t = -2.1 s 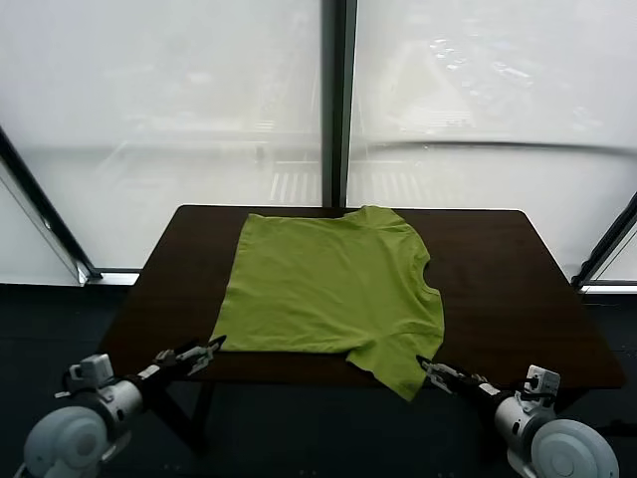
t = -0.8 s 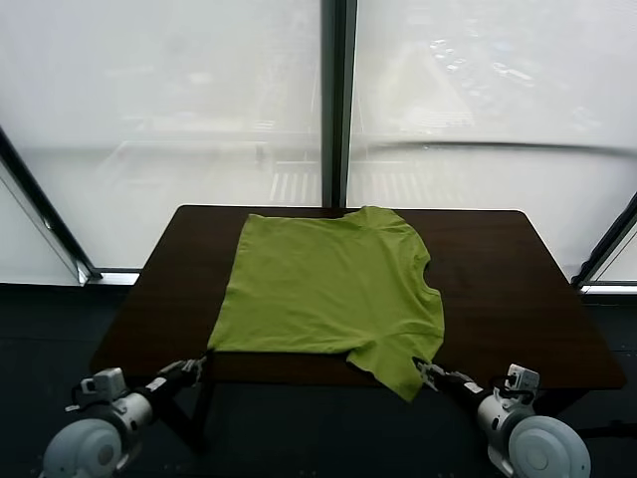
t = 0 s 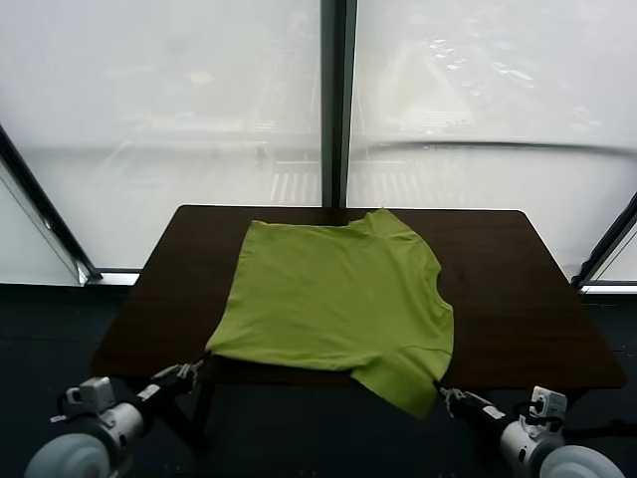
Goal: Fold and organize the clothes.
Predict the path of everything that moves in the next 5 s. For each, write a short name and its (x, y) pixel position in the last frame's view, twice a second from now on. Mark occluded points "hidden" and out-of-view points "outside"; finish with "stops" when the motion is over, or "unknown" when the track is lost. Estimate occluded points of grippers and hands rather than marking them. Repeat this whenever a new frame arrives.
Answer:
green t-shirt: (340, 302) (342, 309) (340, 295) (340, 284) stops
robot's left gripper: (204, 357) (194, 365) (207, 332) (224, 306) (233, 292) (233, 279) (228, 269) (224, 293) (227, 317) stops
robot's right gripper: (448, 388) (453, 362) (451, 298) (442, 291) (441, 287) (437, 289) (439, 290) (455, 314) (453, 328) (450, 333) (457, 334)

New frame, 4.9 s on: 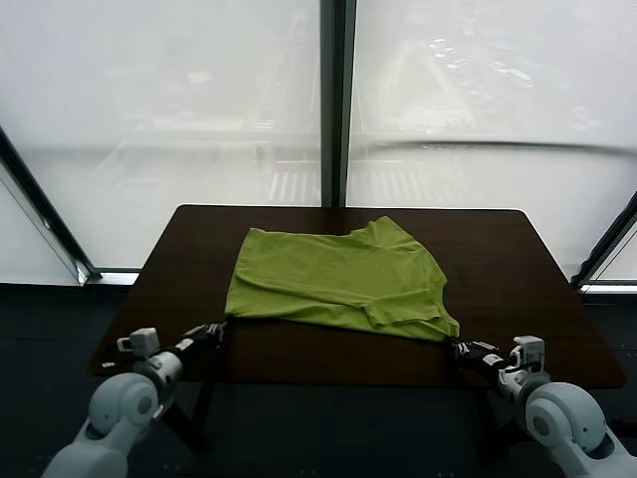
green t-shirt: (340, 279) (342, 282) (342, 290) (341, 300) (339, 309) stops
robot's left gripper: (227, 317) (215, 319) (211, 331) (204, 348) (198, 363) (186, 342) (202, 275) (224, 251) (227, 252) (236, 255) (238, 257)
robot's right gripper: (455, 334) (467, 333) (471, 338) (473, 360) (467, 364) (475, 294) (441, 240) (408, 239) (402, 241) stops

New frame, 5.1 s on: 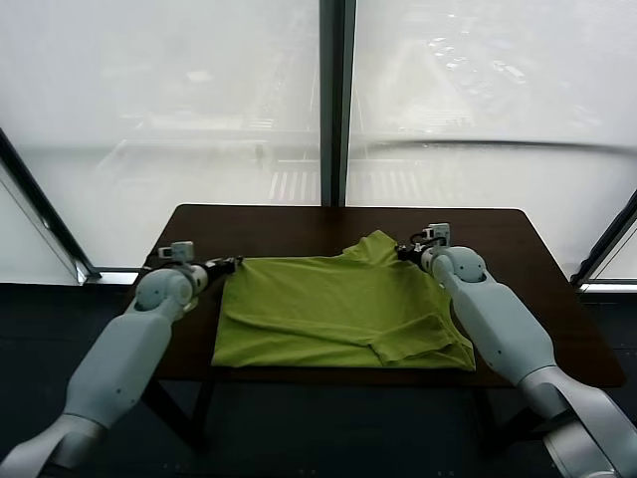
green t-shirt: (339, 309) (339, 305) (336, 306) (339, 318) (343, 325) (343, 327) (343, 328) (343, 328) (343, 328) (341, 326) (341, 322)
robot's left gripper: (239, 255) (235, 249) (216, 256) (216, 284) (223, 316) (225, 332) (209, 317) (218, 302) (226, 298) (225, 294) (220, 291)
robot's right gripper: (402, 238) (408, 229) (426, 234) (444, 273) (445, 301) (445, 307) (450, 280) (438, 280) (433, 280) (437, 278) (440, 279)

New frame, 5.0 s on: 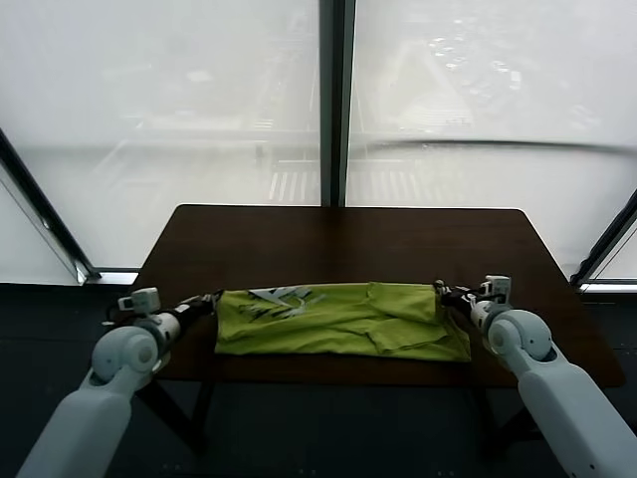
green t-shirt: (341, 322) (341, 321) (341, 321) (341, 321) (341, 321) (341, 321) (341, 321) (327, 321) (273, 319) (289, 319) (310, 319)
robot's left gripper: (220, 291) (212, 285) (206, 301) (210, 311) (220, 321) (235, 324) (241, 324) (224, 317) (162, 300) (218, 292) (290, 291)
robot's right gripper: (440, 279) (449, 258) (489, 267) (511, 285) (512, 288) (507, 288) (503, 285) (497, 277) (483, 266) (497, 277) (513, 306)

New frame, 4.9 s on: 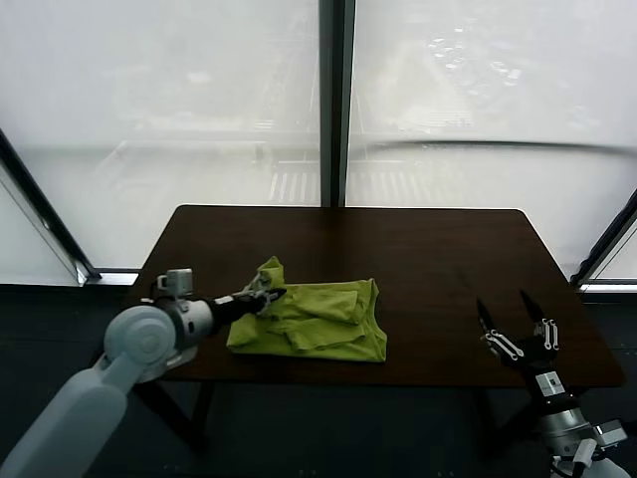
green t-shirt: (308, 319) (321, 319) stops
robot's left gripper: (276, 292) (331, 297) (346, 299) (353, 302) (359, 309) (366, 308) (291, 280) (263, 281) (258, 285) (259, 287) (258, 292)
robot's right gripper: (509, 302) (521, 315) (521, 318) (520, 320) (512, 321) (476, 313) (391, 297) (355, 314) (353, 327) (361, 331) (386, 334)

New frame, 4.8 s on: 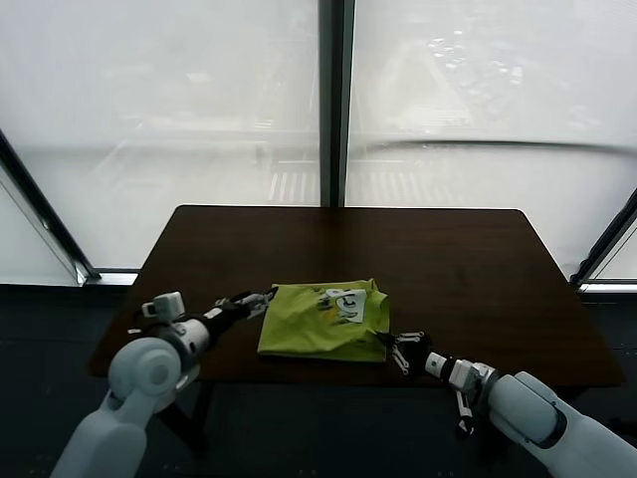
green t-shirt: (324, 321) (324, 321) (324, 321) (324, 321) (324, 321) (324, 321) (325, 320) (355, 313) (412, 300) (434, 295) (434, 295)
robot's left gripper: (260, 291) (254, 290) (252, 295) (249, 308) (251, 306) (253, 308) stops
robot's right gripper: (379, 334) (394, 330) (412, 287) (459, 313) (407, 328) (386, 324) (369, 323) (382, 315) (459, 290) (488, 287) (448, 267)

